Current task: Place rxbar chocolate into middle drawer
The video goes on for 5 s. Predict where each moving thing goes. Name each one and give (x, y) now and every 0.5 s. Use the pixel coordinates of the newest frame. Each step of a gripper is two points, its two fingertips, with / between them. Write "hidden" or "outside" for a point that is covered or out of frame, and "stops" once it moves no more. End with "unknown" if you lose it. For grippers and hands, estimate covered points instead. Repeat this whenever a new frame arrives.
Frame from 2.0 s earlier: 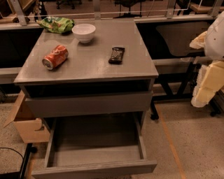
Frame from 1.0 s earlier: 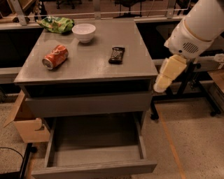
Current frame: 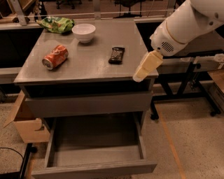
black chocolate rxbar: (117, 56) (117, 56) (117, 56) (117, 56) (117, 56) (116, 56) (114, 56) (111, 57) (109, 56) (107, 54) (105, 53)
robot gripper: (137, 79)/(150, 38) (125, 77)/(143, 42) (116, 72)/(135, 43) (108, 66)/(128, 43) (101, 63)/(123, 44) (100, 63)/(119, 47) (103, 60)/(116, 50) (107, 57)/(112, 53) (107, 54)/(110, 52) (105, 51)/(108, 49) (103, 51)/(105, 48)

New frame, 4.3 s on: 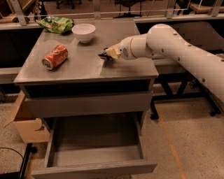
black chocolate rxbar: (107, 54) (105, 53) (103, 52) (102, 52) (101, 54) (101, 69) (98, 86) (94, 103) (92, 114) (91, 125) (93, 135)
robot gripper: (106, 52)/(109, 50) (104, 51)/(106, 48) (102, 50)/(104, 47) (101, 49)/(102, 47) (99, 52)/(100, 49) (100, 66)/(101, 63) (97, 83)/(98, 80) (93, 102)/(94, 98) (90, 113)/(91, 109) (90, 124)/(91, 121) (91, 134)/(92, 131)

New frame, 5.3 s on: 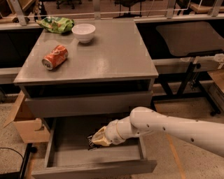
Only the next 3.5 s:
black chocolate rxbar: (94, 141) (102, 142) (107, 141) (106, 141) (107, 146) (108, 151) stops
robot gripper: (92, 141)/(93, 138) (100, 142)/(101, 139) (105, 141)/(106, 138) (104, 141)/(106, 138) (103, 144)/(106, 136) (102, 151)/(109, 130) (104, 157)/(115, 126) (106, 159)/(119, 126)

